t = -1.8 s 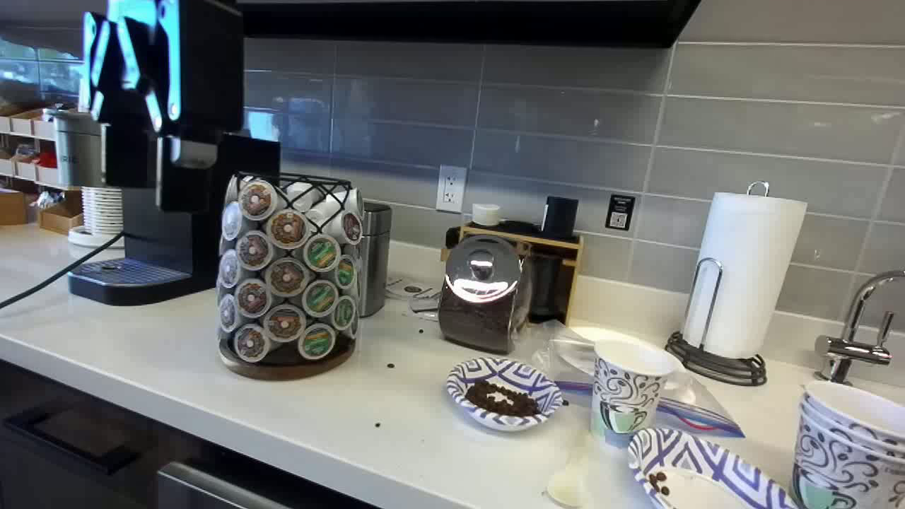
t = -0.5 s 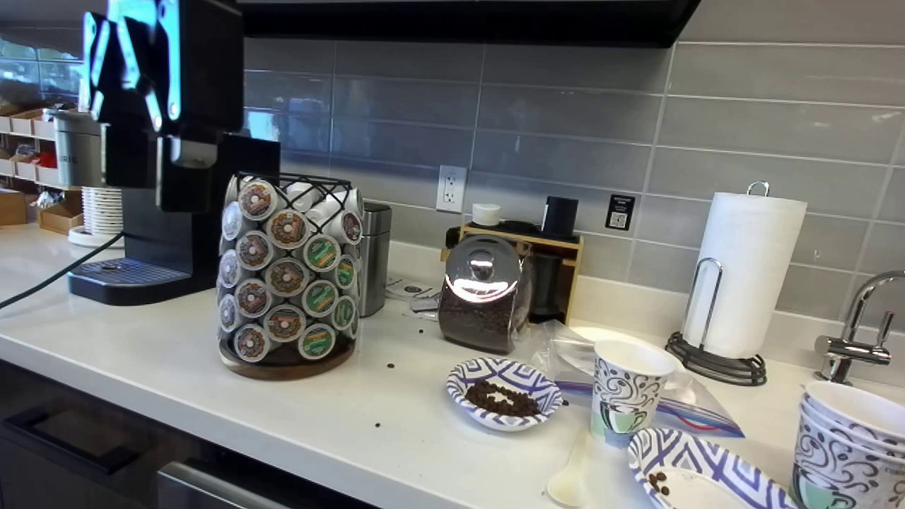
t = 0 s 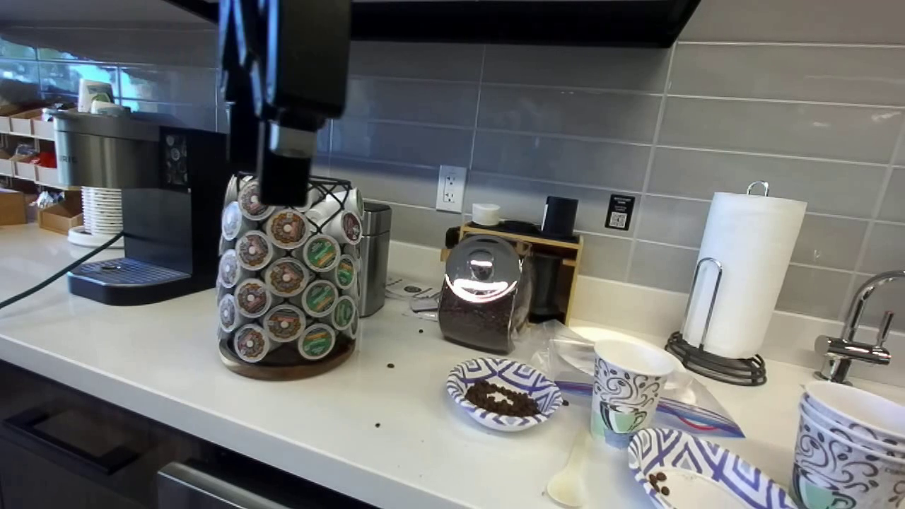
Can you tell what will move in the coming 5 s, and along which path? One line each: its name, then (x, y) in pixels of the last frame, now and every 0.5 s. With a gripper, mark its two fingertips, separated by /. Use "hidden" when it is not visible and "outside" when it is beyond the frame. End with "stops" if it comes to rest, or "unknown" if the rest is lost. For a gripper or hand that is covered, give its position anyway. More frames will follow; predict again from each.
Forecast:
gripper: (286, 206)/(250, 171) (356, 202)/(349, 156) (365, 209)/(362, 164) (343, 223)/(357, 175) (368, 236)/(391, 201) (355, 215)/(385, 189) (354, 215)/(385, 190) (341, 220)/(379, 202) (346, 216)/(384, 210) (339, 225)/(375, 225) (336, 228)/(369, 231)

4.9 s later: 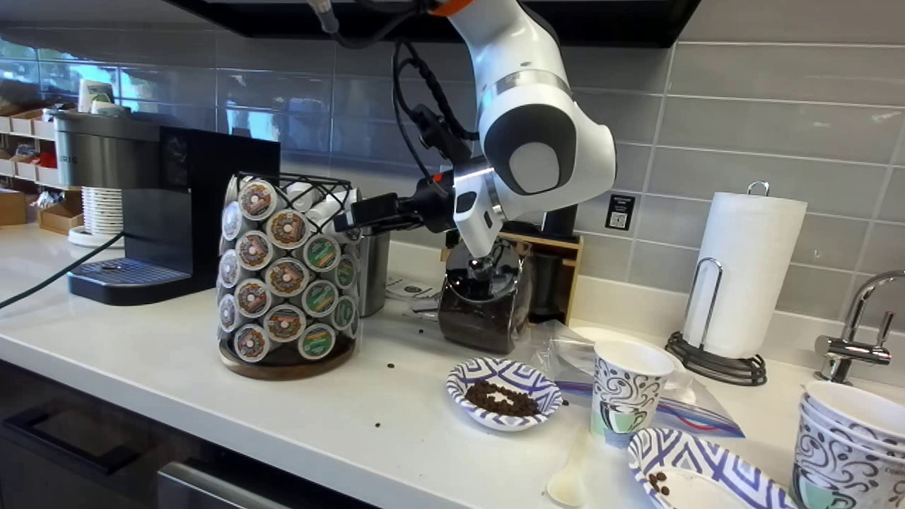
white coffee pod with red lid: (342, 226) (341, 224) (342, 223) (344, 224) (344, 225) (344, 226) (344, 228) (344, 234) (345, 238) (358, 258) (385, 284)
white coffee pod with green lid: (348, 204) (346, 202) (346, 202) (350, 203) (352, 204) hidden hidden hidden (383, 345) stops
gripper: (336, 228)/(370, 231) (336, 230)/(363, 233) (341, 231)/(359, 233) (348, 229)/(365, 231) (353, 224)/(372, 227) (347, 225)/(367, 228) (341, 227)/(363, 230) (345, 233)/(369, 233) (340, 238)/(365, 238) (346, 253)/(369, 250) (385, 281)/(402, 270)

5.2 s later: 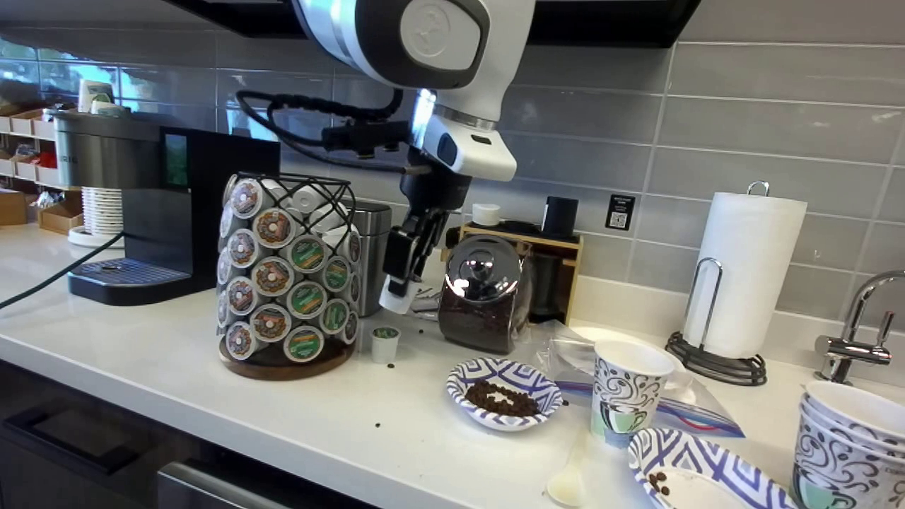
white coffee pod with red lid: (397, 296) (404, 331) (406, 361) (415, 394) (414, 402) stops
gripper: (398, 295)/(411, 280) (406, 332)/(415, 310) (409, 363)/(416, 338) (416, 398)/(423, 370) (417, 411)/(427, 364) (414, 369)/(425, 321) (391, 302)/(405, 265) (388, 318)/(401, 286) (389, 326)/(402, 296) (385, 338)/(398, 309) (384, 346)/(396, 318)

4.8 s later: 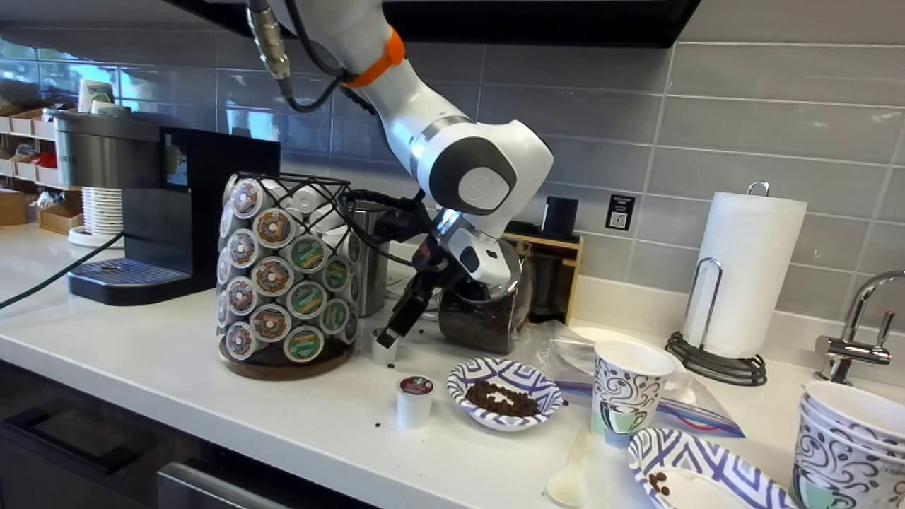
white coffee pod with green lid: (383, 345) (383, 345) (384, 344) (385, 343) (386, 333) (386, 301) (390, 252) (385, 217) (378, 207) (372, 202) (366, 198)
gripper: (384, 344)/(397, 316) (381, 347)/(393, 322) (381, 347)/(391, 326) (384, 346)/(391, 332) (385, 339)/(392, 325) (387, 306)/(392, 295) (396, 252)/(403, 243) (387, 223)/(400, 211) (373, 199)/(391, 189) (371, 199)/(391, 192) (364, 203)/(384, 199)

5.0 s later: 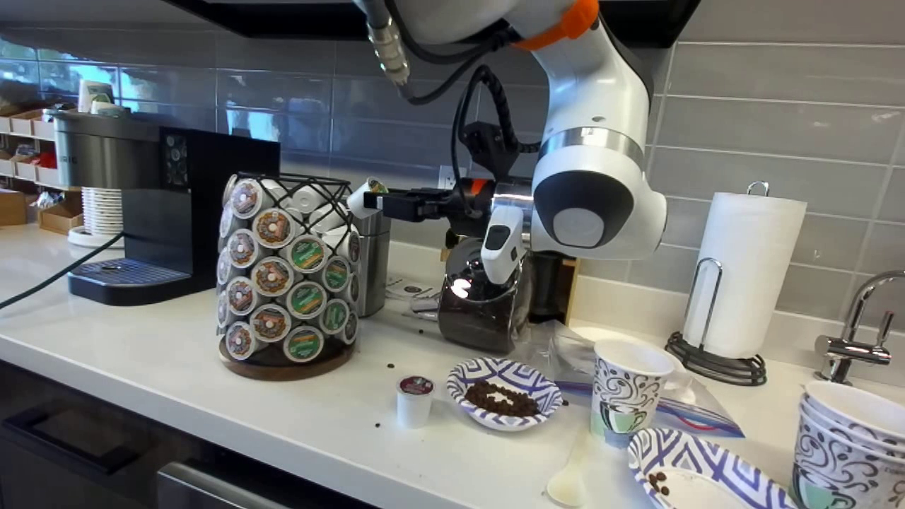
white coffee pod with green lid: (366, 198) (361, 200) (356, 202) (346, 202) (341, 200) (337, 200) (339, 204) (338, 204) (337, 204) stops
gripper: (364, 203)/(384, 199) (356, 205)/(374, 204) (355, 203)/(373, 205) (343, 205)/(360, 209) (342, 201)/(357, 209) (335, 201)/(349, 213) stops

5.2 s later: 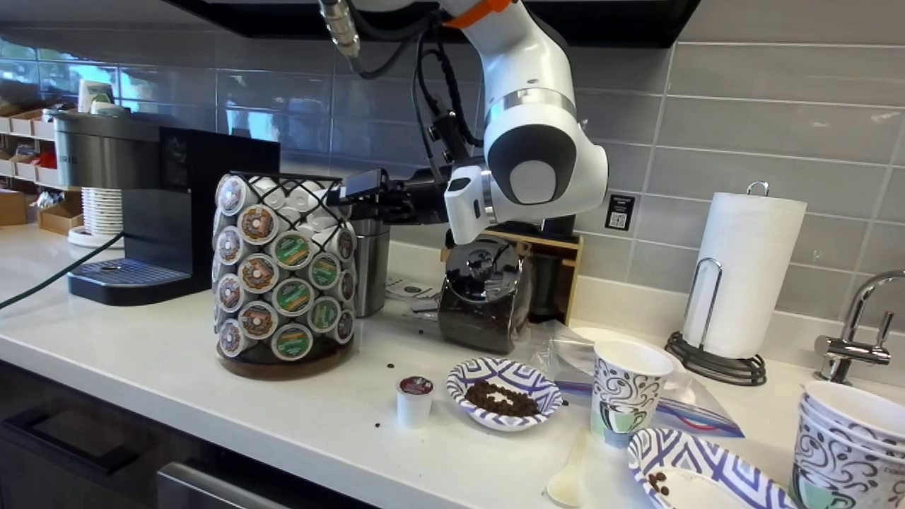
gripper: (328, 203)/(347, 216) (318, 205)/(351, 225) (321, 206)/(355, 225) (332, 210)/(369, 225) (337, 220)/(373, 231) (365, 262)/(392, 260) (402, 317)/(417, 291) (420, 330)/(428, 302) (439, 373)/(439, 338) (431, 399)/(433, 360) (417, 412)/(424, 371)

